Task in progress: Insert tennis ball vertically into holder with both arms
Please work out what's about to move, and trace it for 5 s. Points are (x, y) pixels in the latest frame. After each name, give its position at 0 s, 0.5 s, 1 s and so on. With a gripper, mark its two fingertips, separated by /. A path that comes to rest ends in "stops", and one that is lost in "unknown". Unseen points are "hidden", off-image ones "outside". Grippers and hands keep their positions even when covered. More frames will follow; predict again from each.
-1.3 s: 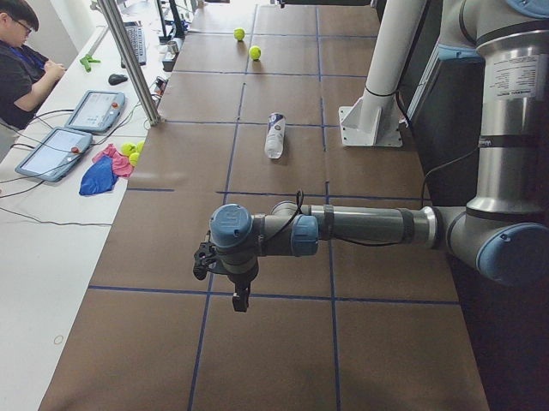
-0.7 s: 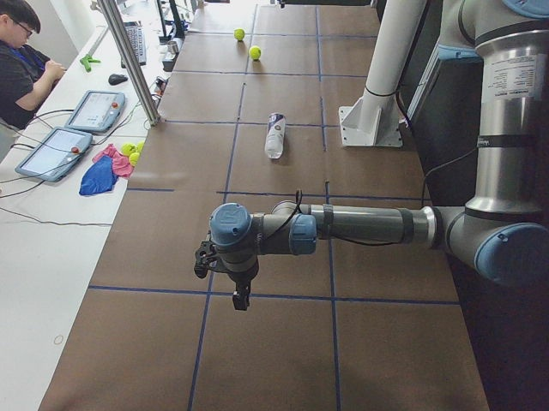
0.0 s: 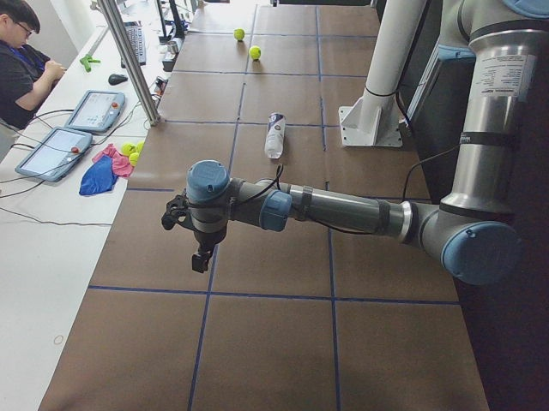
clear tennis ball can: (274, 135) (274, 135) (274, 135) (274, 135) (274, 135) (274, 135) (274, 135) (274, 135) (275, 135) (275, 135) (272, 124)
robot's left gripper: (205, 268)/(219, 241) (192, 223)/(211, 202) (199, 158)/(222, 148) (223, 119)/(244, 114) (246, 104)/(266, 103) (258, 106)/(278, 108) (265, 114)/(284, 117) (266, 118)/(285, 121) (267, 122)/(286, 125) stops

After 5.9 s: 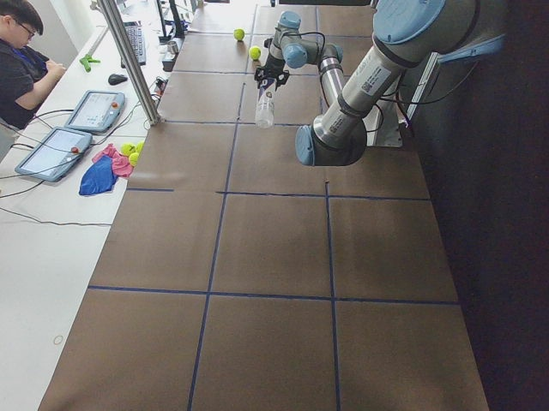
clear tennis ball can: (266, 102) (265, 89) (263, 76) (262, 63) (255, 84) (253, 99) (255, 107) stops
robot's left gripper: (259, 91)/(274, 93) (255, 63)/(270, 63) (256, 45)/(271, 43) (253, 47)/(269, 44) (244, 73)/(259, 68) (242, 90)/(257, 84) (245, 95)/(261, 89) stops
robot's right gripper: (273, 10)/(271, 3) (273, 10)/(270, 3) (273, 10)/(270, 3) (273, 10)/(270, 3) (273, 10)/(270, 3) (272, 10)/(269, 3) (272, 10)/(269, 3) (270, 9)/(267, 2) (263, 17)/(259, 10) (259, 32)/(253, 25) (258, 41)/(252, 34)

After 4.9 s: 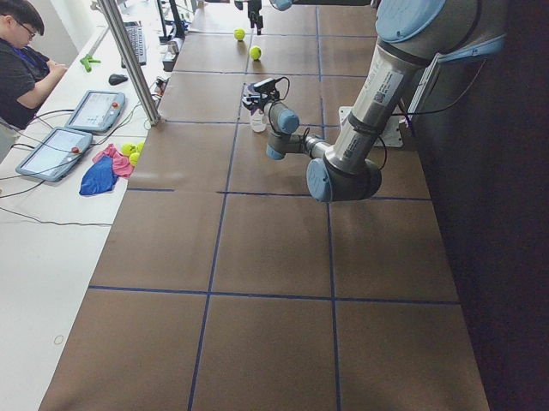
yellow tennis ball: (255, 53) (255, 53) (255, 53) (255, 53) (253, 52) (249, 49) (245, 46) (244, 48) (249, 62) (253, 74) (255, 77)
robot's right gripper: (259, 39)/(253, 32) (258, 48)/(251, 41) (260, 55)/(253, 47) (260, 59)/(253, 52) (257, 60)/(252, 55) (253, 58)/(248, 52) (243, 53)/(242, 48) (242, 51)/(244, 46) (246, 66)/(249, 59) (252, 82)/(255, 75) (253, 85)/(256, 77)

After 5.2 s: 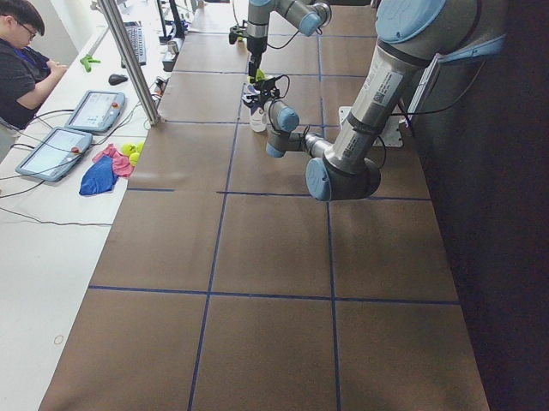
yellow tennis ball: (256, 78) (256, 98) (257, 119) (257, 126) stops
robot's right gripper: (253, 85)/(256, 76) (253, 85)/(257, 73) (246, 75)/(249, 64) (238, 57)/(239, 47) (234, 43)/(232, 34) (237, 31)/(233, 22) (235, 24)/(228, 16) (238, 30)/(232, 23) (243, 35)/(236, 27) (245, 40)/(238, 32) (245, 42)/(238, 33)

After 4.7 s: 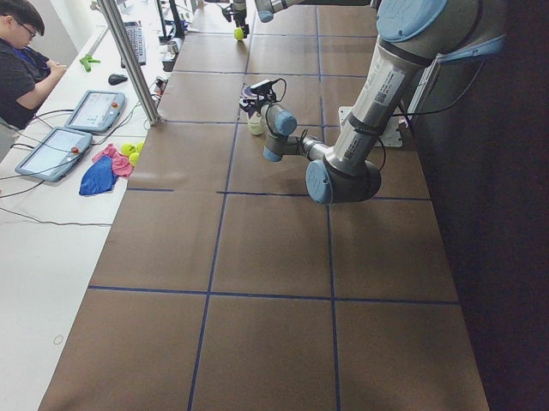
yellow tennis ball: (239, 34) (234, 31) (229, 28) (230, 29) (243, 40) (253, 52) (251, 69) (253, 86) (254, 103) (256, 116) (256, 116)
robot's right gripper: (246, 41)/(239, 33) (242, 41)/(237, 35) (233, 37)/(229, 31) (234, 35)/(232, 30) (249, 41)/(249, 36) (254, 63)/(255, 57) (254, 79)/(256, 72) (254, 85)/(255, 77) (255, 87)/(256, 78) (255, 87)/(257, 75) (247, 77)/(248, 65)

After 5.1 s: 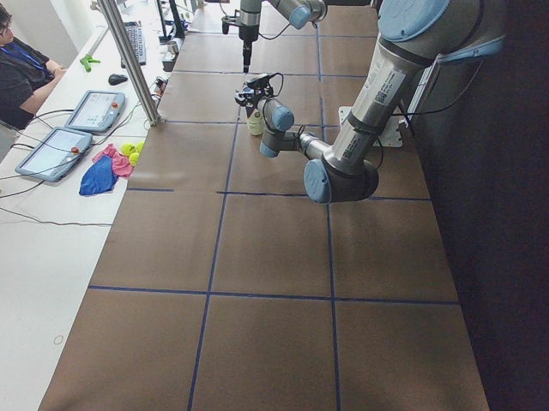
robot's left gripper: (237, 92)/(255, 84) (232, 79)/(251, 71) (213, 76)/(232, 69) (183, 93)/(202, 85) (164, 125)/(183, 114) (162, 178)/(181, 164) (184, 239)/(197, 216) (216, 284)/(224, 255) (229, 295)/(237, 265) (240, 303)/(248, 273) (242, 304)/(249, 274)
robot's right gripper: (246, 74)/(246, 63) (235, 47)/(233, 37) (234, 20)/(229, 11) (245, 0)/outside outside outside stops

